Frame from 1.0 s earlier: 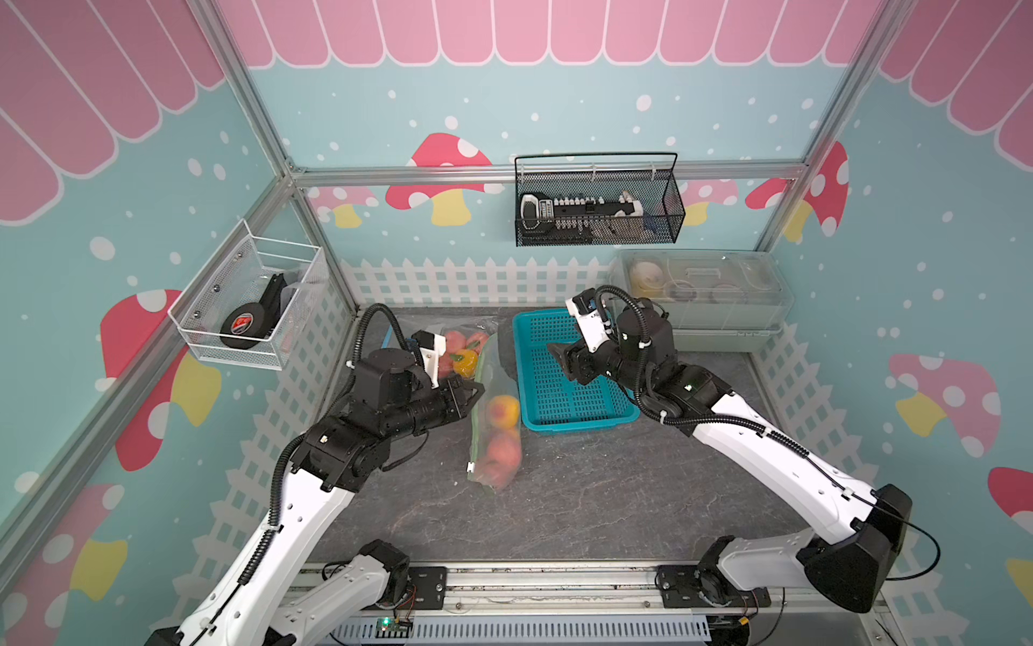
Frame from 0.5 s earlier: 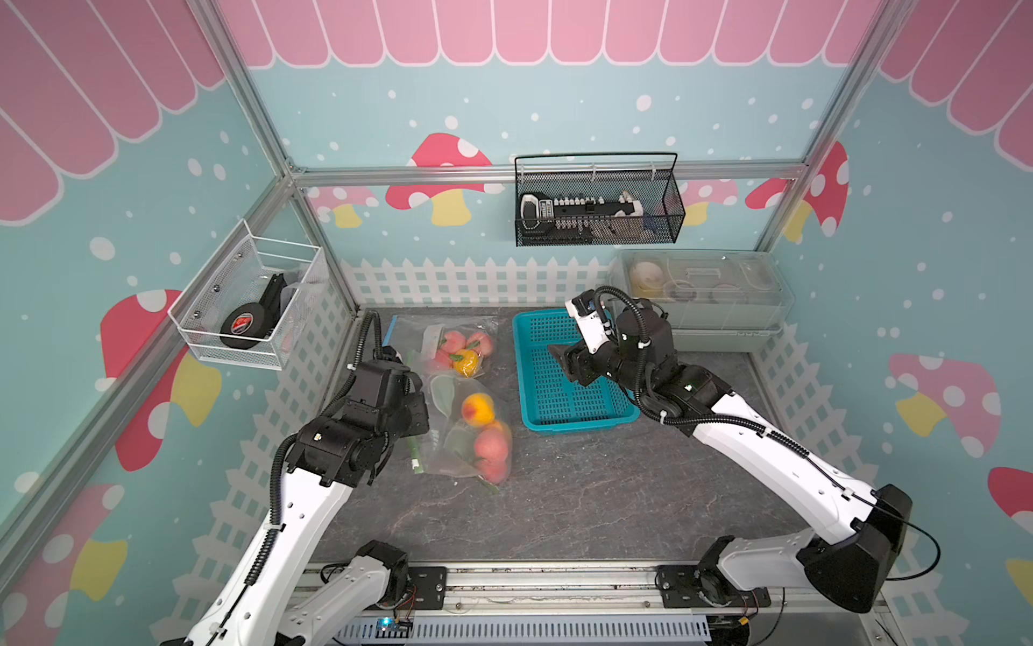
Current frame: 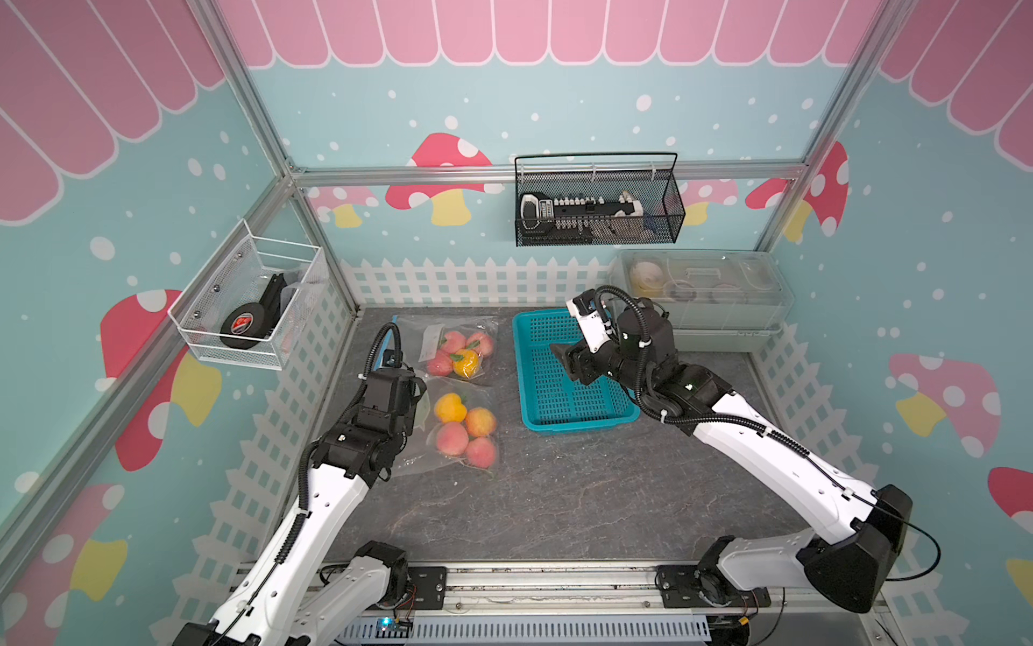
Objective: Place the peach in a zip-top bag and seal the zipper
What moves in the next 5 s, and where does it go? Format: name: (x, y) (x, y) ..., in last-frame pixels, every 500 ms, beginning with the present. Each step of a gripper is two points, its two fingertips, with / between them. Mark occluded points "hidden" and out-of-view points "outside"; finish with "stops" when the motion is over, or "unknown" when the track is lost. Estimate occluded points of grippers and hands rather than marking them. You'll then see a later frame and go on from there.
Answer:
green-zippered clear bag of peaches: (447, 430) (439, 428) (432, 427) (425, 430) stops
robot's left gripper: (383, 400)/(383, 400) (382, 395)/(383, 396) (370, 398)/(370, 398) (343, 390)/(387, 398) (345, 373)/(394, 361) (371, 402)/(408, 380) (365, 404)/(406, 387) (375, 397)/(416, 386) (393, 393)/(433, 387) (397, 384)/(436, 379) (397, 384)/(436, 380)
robot's right gripper: (551, 345)/(578, 327) (558, 347)/(584, 329) (559, 348)/(585, 331) (560, 350)/(586, 333) (589, 356)/(618, 344) (650, 373)/(688, 371) (685, 392)/(723, 395) (686, 391)/(723, 394) (680, 388)/(718, 391) (672, 396)/(713, 398) (672, 395)/(713, 397)

